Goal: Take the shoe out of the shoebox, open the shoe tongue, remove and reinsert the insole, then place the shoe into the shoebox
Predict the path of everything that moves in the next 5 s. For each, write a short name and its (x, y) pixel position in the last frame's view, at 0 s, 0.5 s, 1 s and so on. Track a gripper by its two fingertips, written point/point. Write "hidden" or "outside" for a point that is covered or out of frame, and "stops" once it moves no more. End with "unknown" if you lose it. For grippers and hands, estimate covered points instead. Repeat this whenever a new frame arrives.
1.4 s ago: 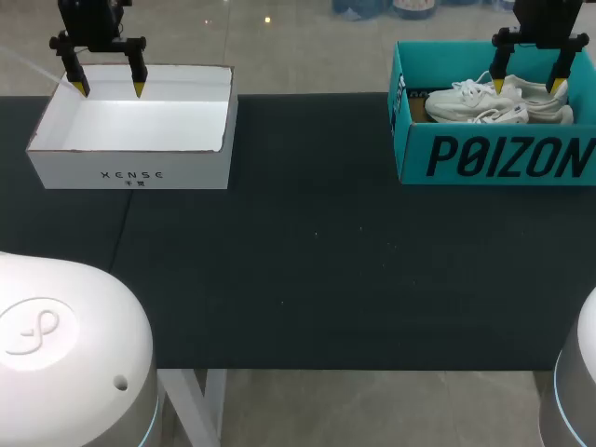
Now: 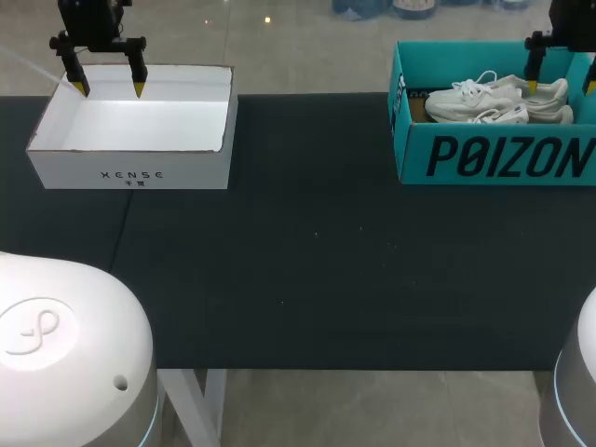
white sneaker: (501, 132) (501, 132) (501, 132) (501, 132) (501, 132) (501, 132) (506, 123) (511, 112) (514, 94) (510, 83) (481, 103)
robot's right gripper: (532, 94)/(580, 94) (548, 103)/(594, 103) (543, 114)/(589, 110) (542, 119)/(585, 114) (543, 120)/(585, 118) (547, 121)/(580, 121) (567, 120)/(570, 120) (576, 100)/(580, 100) (591, 60)/(594, 61) outside (572, 68)/(577, 68)

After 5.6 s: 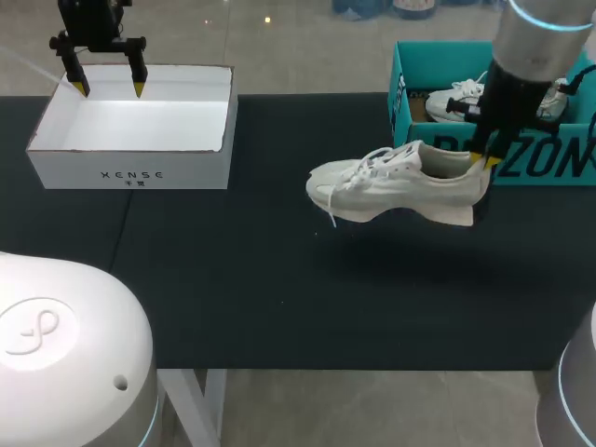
white sneaker: (400, 184) (355, 232) (329, 247) (330, 248) stops
robot's right gripper: (477, 165)/(481, 166) (428, 210)/(433, 211) (400, 225)/(404, 226) (400, 234)/(406, 235) (386, 222)/(428, 223) (399, 235)/(438, 217) (398, 234)/(434, 212) (408, 246)/(428, 211) (419, 252)/(428, 211) (448, 254)/(452, 217) (457, 267)/(452, 230)

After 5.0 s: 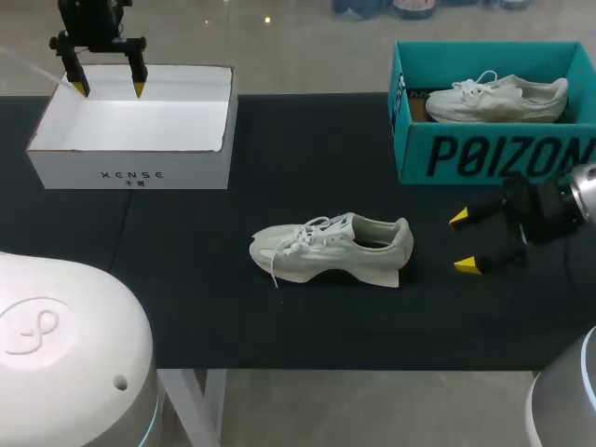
robot's right gripper: (457, 267)/(452, 230) (465, 264)/(463, 228) (445, 279)/(447, 243) (424, 291)/(430, 254) (421, 278)/(427, 240) (407, 279)/(411, 243) (390, 279)/(393, 243) (383, 282)/(386, 247) stops

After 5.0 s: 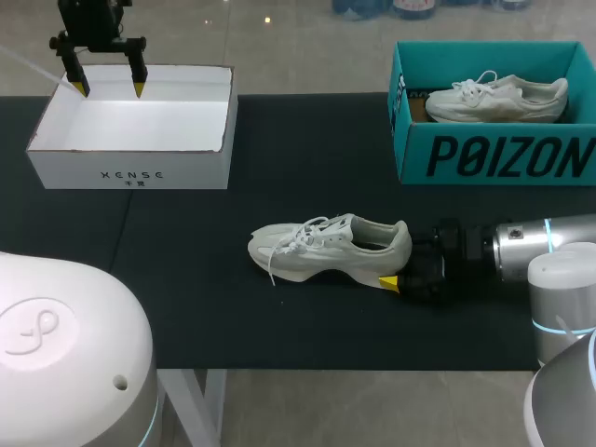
robot's left gripper: (91, 95)/(138, 95) (92, 95)/(139, 95) (174, 124)/(221, 127) (202, 135)/(251, 140) (213, 142)/(261, 148) (282, 191)/(329, 201) (314, 212)/(361, 224) (314, 226)/(361, 237) (305, 234)/(350, 243) (319, 233)/(336, 237) (306, 226)/(307, 226)

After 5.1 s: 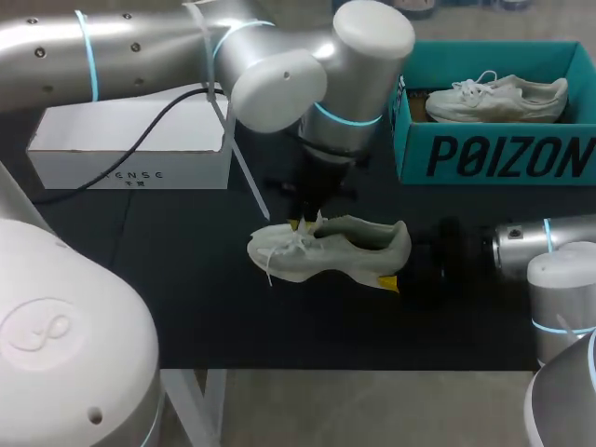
robot's left gripper: (299, 227)/(300, 228) (285, 226)/(308, 227) (291, 217)/(303, 217) (280, 230)/(282, 230) (274, 203)/(309, 209) (283, 187)/(324, 218) (278, 190)/(298, 235) (312, 210)/(309, 245) (333, 230)/(332, 230) (340, 226)/(340, 226) (341, 248)/(341, 248)

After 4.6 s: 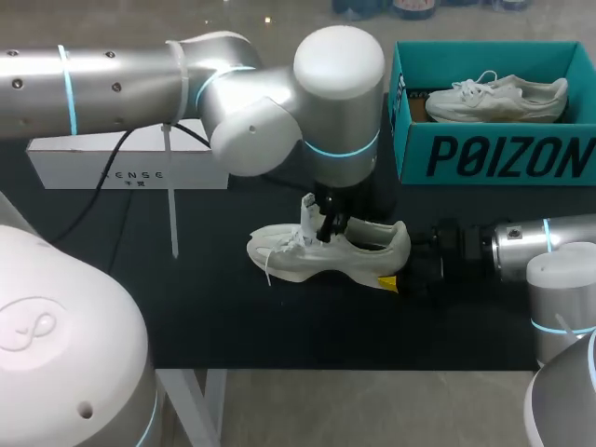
robot's left gripper: (340, 230)/(340, 230) (340, 250)/(340, 250) (348, 246)/(344, 256) (350, 249)/(347, 256) (350, 263)/(349, 263) (345, 255)/(345, 255) (350, 248)/(350, 248) (340, 244)/(340, 244) (342, 250)/(342, 250) (349, 244)/(344, 256) (350, 248)/(344, 261)

